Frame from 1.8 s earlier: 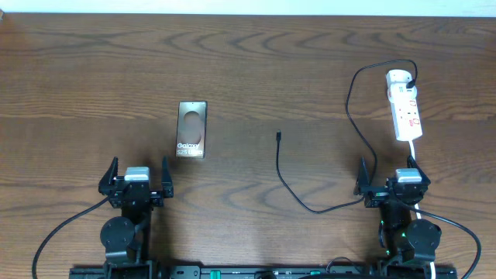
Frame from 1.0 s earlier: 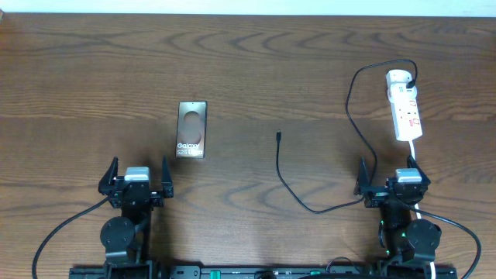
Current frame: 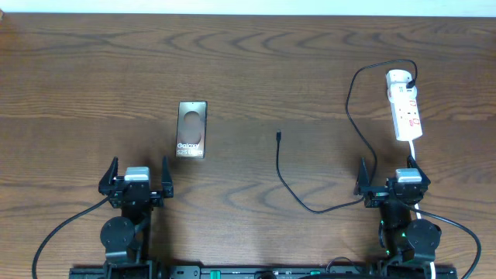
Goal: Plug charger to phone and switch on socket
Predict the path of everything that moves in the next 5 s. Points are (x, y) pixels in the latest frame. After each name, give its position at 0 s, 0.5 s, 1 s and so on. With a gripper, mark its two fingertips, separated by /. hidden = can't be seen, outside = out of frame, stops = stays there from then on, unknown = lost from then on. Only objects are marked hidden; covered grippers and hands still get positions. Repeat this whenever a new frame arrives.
robot's left gripper: (120, 159)/(162, 159) (120, 159)/(162, 159) (120, 159)/(162, 159) (120, 159)/(162, 159) (120, 159)/(162, 159) (119, 159)/(162, 159) (114, 151)/(158, 151) (113, 127)/(158, 129) (113, 111)/(158, 113) (131, 116)/(170, 116) (141, 113)/(177, 111)

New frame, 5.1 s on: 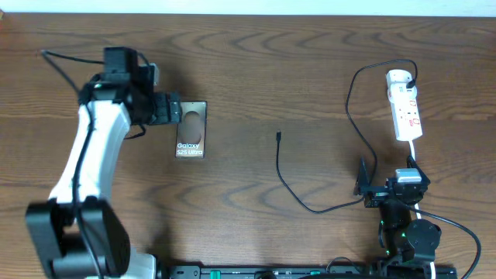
robot's left gripper: (144, 115)/(180, 112) (163, 116)/(197, 114) (168, 118)/(201, 115) (168, 117)/(201, 115) (167, 119)/(201, 117) (167, 120)/(201, 118) (167, 119)/(201, 116) (168, 119)/(202, 117) (172, 126)/(205, 124) stops

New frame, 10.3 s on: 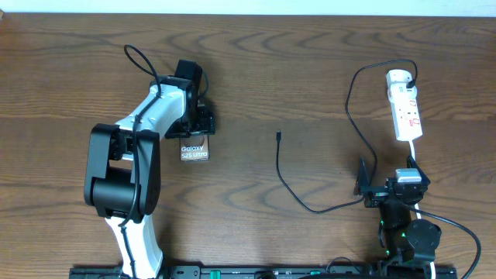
Galaxy smartphone: (194, 133) (194, 133) (194, 133) (193, 134) (192, 135) (192, 132) (192, 129) (191, 122) (192, 113) (203, 113) (211, 113)
robot's left gripper: (180, 135)/(208, 133) (181, 135)/(207, 133) (182, 134)/(206, 133) (181, 136)/(206, 134) (180, 136)/(205, 134) (179, 130)/(204, 128) (179, 130)/(204, 128) (177, 121)/(203, 116) (178, 112)/(202, 98) (193, 118)/(212, 98) (205, 121)/(221, 98)

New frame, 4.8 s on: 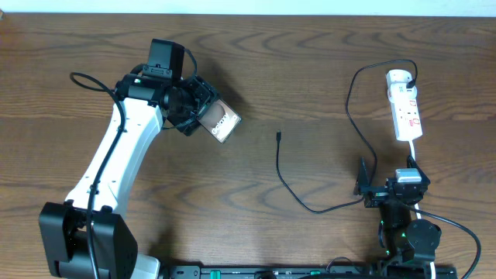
Galaxy smartphone: (210, 113) (214, 113) (217, 114) (220, 114) (220, 114) (220, 114) (220, 114) (220, 114) (220, 114) (220, 114) (222, 105)
robot's left gripper: (201, 120)/(218, 98) (210, 122)/(225, 98) (214, 123)/(228, 98) (214, 123)/(228, 98) (214, 123)/(228, 98) (214, 123)/(228, 98) (214, 123)/(228, 98) (214, 123)/(228, 98) (214, 123)/(228, 98) (215, 123)/(228, 98) (220, 116)/(231, 90)
robot's right gripper: (362, 160)/(406, 157) (362, 160)/(406, 157) (362, 160)/(406, 157) (359, 159)/(402, 156) (356, 156)/(398, 153) (356, 144)/(397, 140) (353, 146)/(393, 141) (350, 148)/(389, 141) (346, 143)/(384, 135) (341, 129)/(376, 121) (330, 128)/(361, 116)

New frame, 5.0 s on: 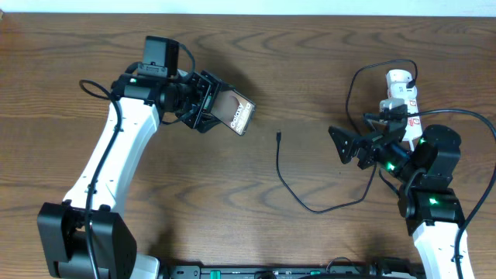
Galaxy smartphone: (222, 105) (223, 104) (225, 104) (226, 105) (227, 104) (228, 104) (226, 105) (228, 109) (233, 112) (237, 115) (236, 115)
robot's left gripper: (220, 116)/(231, 90) (225, 118)/(231, 89) (228, 119)/(233, 89) (230, 119)/(234, 90) (229, 120)/(233, 91) (239, 118)/(243, 88) (229, 120)/(234, 92) (224, 121)/(230, 94) (232, 127)/(241, 100) stops
robot's right gripper: (330, 128)/(361, 116) (320, 113)/(340, 111) (290, 100)/(312, 105) (280, 100)/(299, 100) (268, 104)/(286, 102) (269, 102)/(286, 104) (274, 101)/(292, 102) (245, 113)/(260, 110) (230, 118)/(247, 116) (236, 118)/(248, 118) (236, 115)/(239, 115)

